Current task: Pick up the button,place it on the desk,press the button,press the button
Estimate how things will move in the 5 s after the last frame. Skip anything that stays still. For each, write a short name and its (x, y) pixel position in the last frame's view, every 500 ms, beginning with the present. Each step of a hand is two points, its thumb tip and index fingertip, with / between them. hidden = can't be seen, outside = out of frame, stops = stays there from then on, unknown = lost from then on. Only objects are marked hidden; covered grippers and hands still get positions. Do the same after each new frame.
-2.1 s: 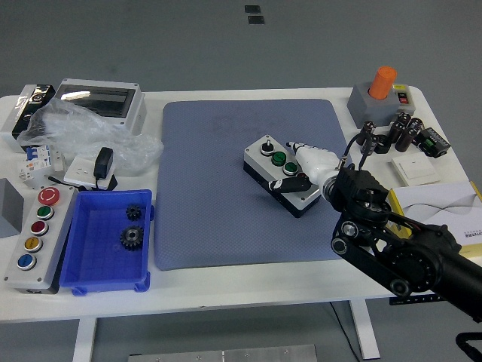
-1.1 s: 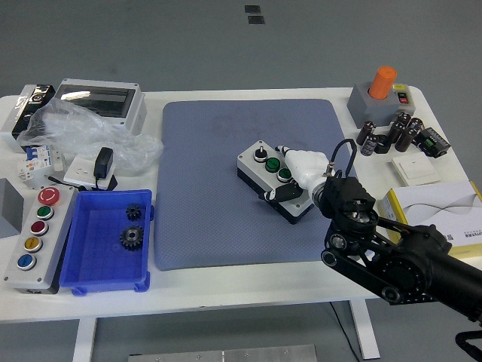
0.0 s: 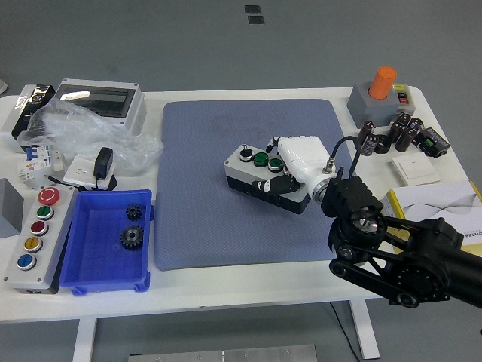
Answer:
grey four-button control box: (267, 179) (256, 179) (238, 187) (237, 200) (249, 207) stops
white robot hand: (254, 184)/(267, 150) (242, 185)/(254, 154) (230, 196)/(238, 163) (233, 206)/(239, 181) (251, 184)/(254, 177) (254, 159)/(261, 151) (260, 206)/(261, 168) (258, 227)/(258, 174) (261, 225)/(264, 171) (264, 228)/(262, 170) (275, 230)/(269, 181)
human hand on the left: outside outside (31, 19)/(33, 28) (93, 27)/(91, 33) (152, 48)/(154, 54) (197, 25)/(196, 30) (190, 43)/(192, 47) stops
human hand on the right: outside outside outside outside (280, 54)/(283, 57) (329, 78)/(332, 82) (312, 75)/(315, 79) (305, 74)/(308, 79) stops

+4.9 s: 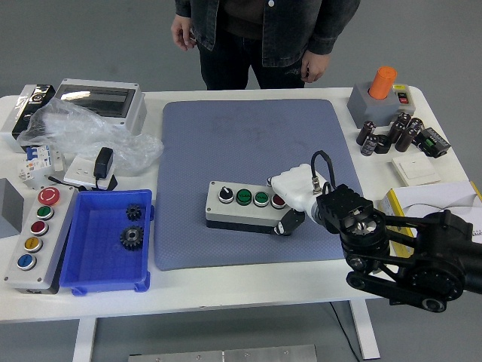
grey four-button control box: (251, 208) (252, 201) (243, 202) (248, 200) (250, 199) (252, 199) stops
white robot hand: (274, 232)/(268, 183) (276, 224)/(270, 175) (270, 222)/(258, 173) (274, 220)/(263, 172) (276, 219)/(265, 171) (279, 216)/(263, 170) (270, 221)/(261, 173) (265, 219)/(264, 173) (262, 219)/(265, 174) (259, 201)/(266, 158) (303, 203)/(312, 154)
human hand on the left: (189, 43)/(193, 47) (189, 43)/(193, 47) (189, 43)/(193, 47) (189, 39)/(192, 43) (189, 29)/(190, 33) (150, 13)/(151, 18) outside outside outside outside outside
human hand on the right: (303, 77)/(306, 81) (303, 77)/(306, 81) (302, 76)/(305, 81) (299, 75)/(302, 80) (291, 75)/(296, 80) (240, 78)/(246, 82) (72, 66)/(64, 71) outside outside outside outside

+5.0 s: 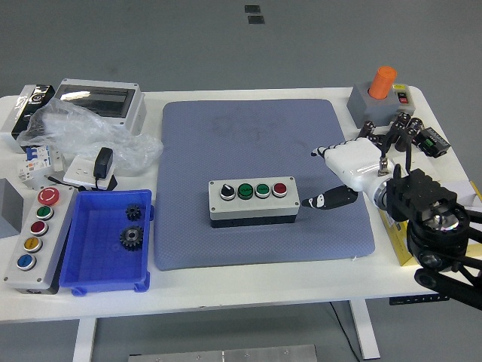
white robot hand: (303, 203)/(312, 154) (321, 201)/(308, 167) (320, 194)/(302, 172) (308, 190)/(291, 165) (301, 204)/(287, 182) (297, 207)/(283, 188) (290, 206)/(275, 189) (282, 204)/(266, 188) (277, 199)/(261, 182) (286, 191)/(268, 166) (289, 197)/(271, 168)

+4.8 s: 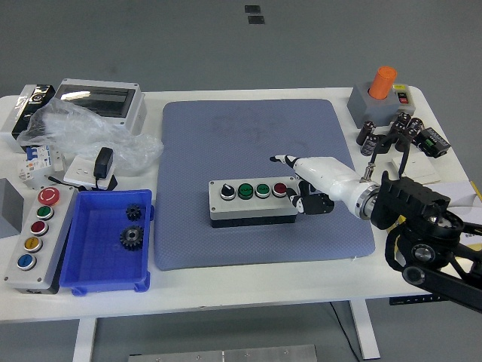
white robot hand: (288, 191)/(271, 159) (290, 207)/(272, 180) (292, 207)/(275, 184) (296, 207)/(279, 185) (297, 214)/(280, 189) (300, 179)/(283, 153) (299, 135)/(296, 101) (304, 101)/(310, 79) (341, 63)/(335, 58) (380, 36)/(359, 38) (365, 44)/(348, 50)

